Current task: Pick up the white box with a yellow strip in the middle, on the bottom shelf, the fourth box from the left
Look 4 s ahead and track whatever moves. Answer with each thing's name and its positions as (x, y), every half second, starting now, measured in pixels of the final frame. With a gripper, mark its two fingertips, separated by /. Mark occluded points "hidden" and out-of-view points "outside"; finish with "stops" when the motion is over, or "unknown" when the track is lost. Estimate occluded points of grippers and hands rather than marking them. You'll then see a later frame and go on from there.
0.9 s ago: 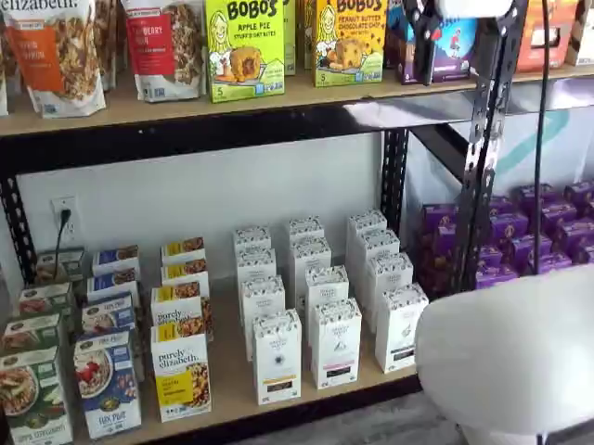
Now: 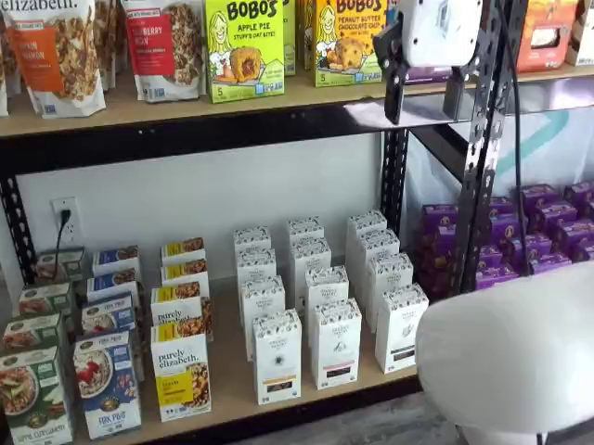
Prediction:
gripper: (396, 113)/(449, 111) (366, 155)/(416, 150) (339, 194)/(387, 187) (325, 226)/(370, 215) (309, 253)/(353, 241) (291, 276)/(333, 265) (274, 306)/(314, 296) (271, 323)/(309, 314) (268, 332)/(303, 322)

